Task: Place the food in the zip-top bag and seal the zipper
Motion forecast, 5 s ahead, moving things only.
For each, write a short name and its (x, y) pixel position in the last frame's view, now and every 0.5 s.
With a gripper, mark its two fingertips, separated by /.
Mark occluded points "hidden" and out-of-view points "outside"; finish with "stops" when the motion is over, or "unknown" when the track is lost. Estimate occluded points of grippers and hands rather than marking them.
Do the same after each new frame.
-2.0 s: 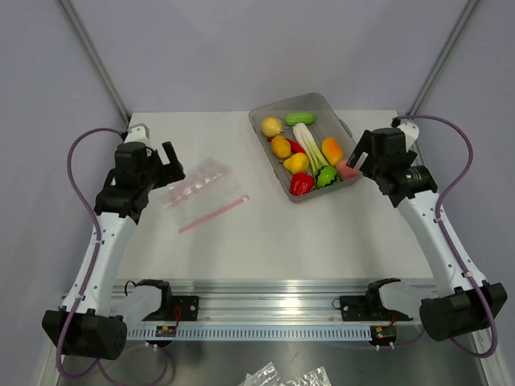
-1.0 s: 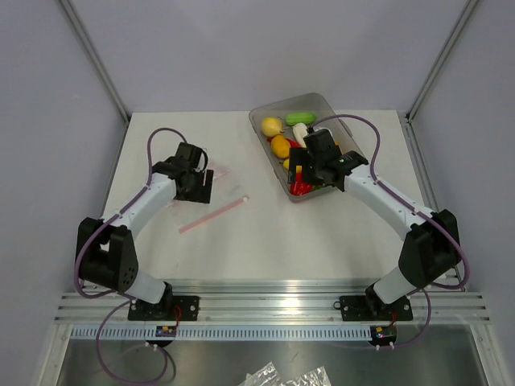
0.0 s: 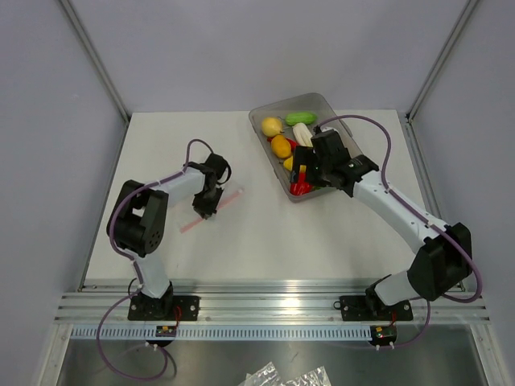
clear zip-top bag with pink dots: (200, 191) (185, 195) (205, 193) (209, 191) (209, 190) (210, 191) (212, 193) (213, 194) (219, 193) (223, 178) (227, 169)
robot's left gripper: (204, 217)/(206, 217) (217, 208)/(217, 208) (232, 202)/(232, 202) (234, 195)/(234, 195) (235, 195)/(235, 195) (235, 197)/(235, 197) (234, 195)/(240, 194) (234, 198)/(245, 196) (239, 196)/(239, 196) (227, 170)/(227, 170) (220, 155)/(220, 155)
robot's right gripper: (292, 178)/(318, 180) (291, 183)/(317, 186) (258, 197)/(282, 200) (244, 187)/(266, 191) (240, 186)/(261, 189) (247, 185)/(247, 185) (246, 188)/(246, 188) (246, 185)/(246, 185) (250, 188)/(250, 188) (265, 182)/(265, 182) (260, 157)/(260, 157)

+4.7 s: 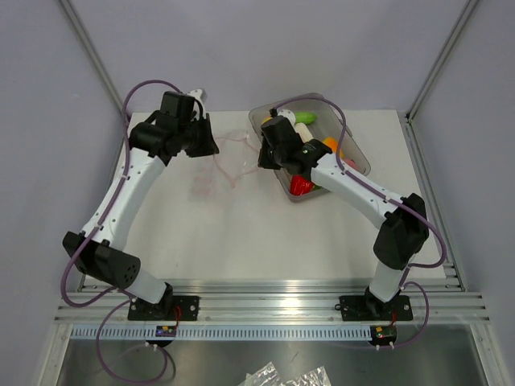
clear zip-top bag with pink dots: (224, 166) (230, 172) (235, 172) (237, 166) (236, 165) (234, 167) stops
celery stalk: (311, 150) (311, 150) (311, 150) (311, 150) (311, 150) (316, 156) (320, 162) (321, 164) (323, 160) stops
gray plastic bin: (309, 147) (309, 147) (309, 147) (309, 147) (309, 147) (313, 154) (316, 160) stops
red bell pepper: (302, 184) (302, 184) (302, 184) (302, 184) (302, 184) (305, 192) (309, 199) (309, 202) (306, 201) stops
small green watermelon: (327, 177) (327, 177) (327, 177) (327, 177) (327, 177) (330, 185) (334, 193) (336, 195) (330, 196) stops
robot's left gripper: (218, 151)/(218, 151) (228, 175)/(228, 175) (235, 163)/(235, 163) (240, 159)/(240, 159) stops
robot's right gripper: (261, 160)/(261, 160) (271, 161)/(272, 161) (286, 149)/(302, 152) (294, 169)/(314, 174) (302, 159)/(324, 163) (306, 182)/(327, 188) (313, 181)/(335, 188) (312, 160)/(333, 163) (318, 162)/(325, 163) (318, 143)/(333, 145) (314, 157)/(331, 157)

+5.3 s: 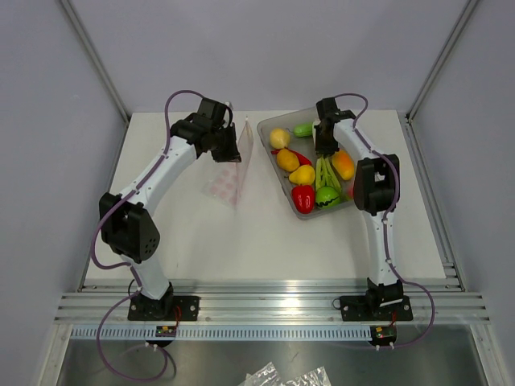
celery stalk: (324, 159) (314, 142) (304, 139) (307, 145) (309, 150) stops
robot's right gripper: (321, 157)/(323, 157) (322, 131)/(322, 131) (294, 149)/(305, 140) (296, 133)/(314, 134) (293, 138)/(298, 155) (296, 137)/(296, 157) (304, 132)/(300, 151) (303, 141)/(303, 141) (299, 127)/(300, 147) (300, 133)/(296, 154) (299, 129)/(293, 150)

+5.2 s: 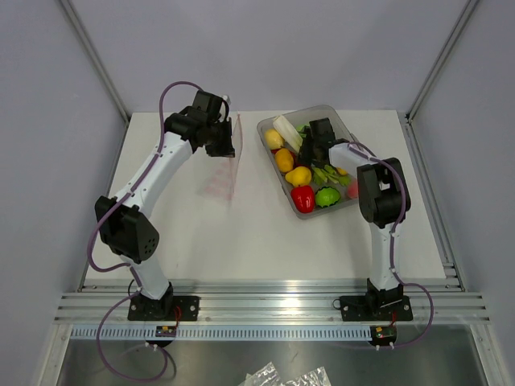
clear zip-top bag with pink dots: (223, 163) (223, 163) (223, 163) (223, 163) (222, 162) (233, 165) (244, 170) (243, 171) (242, 173) (241, 175) (240, 177)
celery stalk: (307, 150) (308, 150) (309, 150) (304, 133) (303, 112) (311, 109) (313, 109) (298, 120) (293, 125) (289, 130) (284, 138)
robot's left gripper: (233, 154)/(233, 154) (233, 154)/(233, 154) (233, 155)/(233, 155) (233, 155)/(233, 155) (232, 153)/(232, 153) (245, 144)/(245, 144) (261, 154)/(261, 154) (261, 155)/(261, 155) (262, 155)/(262, 155) stops
robot's right gripper: (301, 135)/(296, 155) (302, 140)/(299, 157) (301, 150)/(301, 150) (299, 134)/(299, 134) (301, 114)/(301, 114) (315, 99)/(315, 99) (311, 116)/(311, 116) (301, 123)/(301, 123) (305, 122)/(305, 122) (288, 120)/(288, 120) (280, 137)/(280, 137)

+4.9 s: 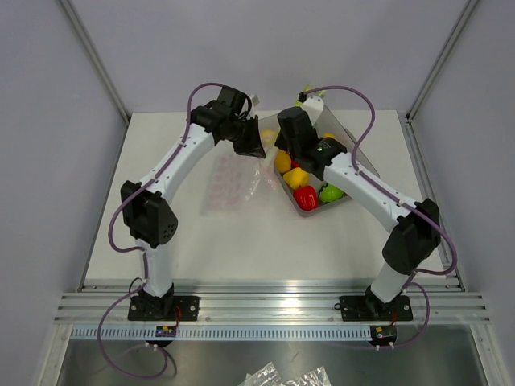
clear zip-top bag with pink dots: (240, 177) (244, 174) (247, 166) (249, 164) (250, 163) (250, 163) (248, 164) (244, 166) (240, 168) stops
celery stalk: (286, 135) (276, 151) (266, 158) (254, 168) (255, 167) (255, 166) (253, 168) (249, 170) (246, 172) (244, 175) (242, 179)
robot's left gripper: (265, 156)/(265, 156) (267, 149)/(267, 149) (269, 143)/(269, 143) (267, 140)/(267, 140) (266, 138)/(266, 138) (266, 139)/(266, 139) (228, 109)/(228, 109) (243, 128)/(243, 128) (254, 145)/(254, 145) (259, 152)/(259, 152) (260, 150)/(260, 150)
robot's right gripper: (283, 135)/(283, 135) (275, 151)/(275, 151) (261, 160)/(275, 163) (284, 144)/(299, 149) (270, 165)/(282, 171) (269, 166)/(271, 167) (267, 133)/(267, 133) (264, 150)/(264, 150) (271, 168)/(271, 168) (277, 161)/(283, 163) (267, 160)/(277, 163)

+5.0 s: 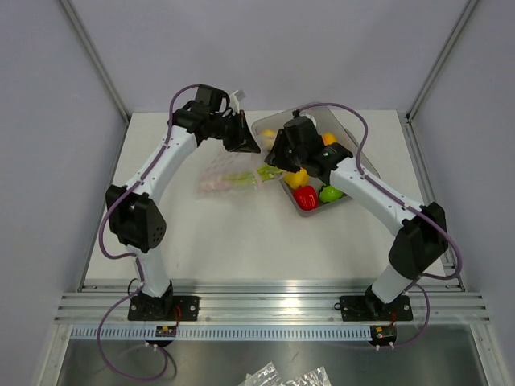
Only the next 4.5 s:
clear zip-top bag with pink dots: (237, 169) (238, 169) (237, 169) (235, 171) (233, 178) (237, 182) (241, 180) (241, 181) (241, 186) (243, 198)
celery stalk: (242, 179) (241, 180) (240, 176) (237, 172) (238, 178) (244, 186) (247, 186) (247, 186) (249, 188) (251, 199)
robot's right gripper: (267, 160)/(277, 163) (267, 175)/(274, 176) (266, 170)/(266, 170) (258, 150)/(258, 150) (253, 153)/(265, 157) (266, 148)/(279, 152) (271, 151)/(278, 153) (275, 151)/(275, 151) (260, 151)/(260, 151) (260, 156)/(264, 158)

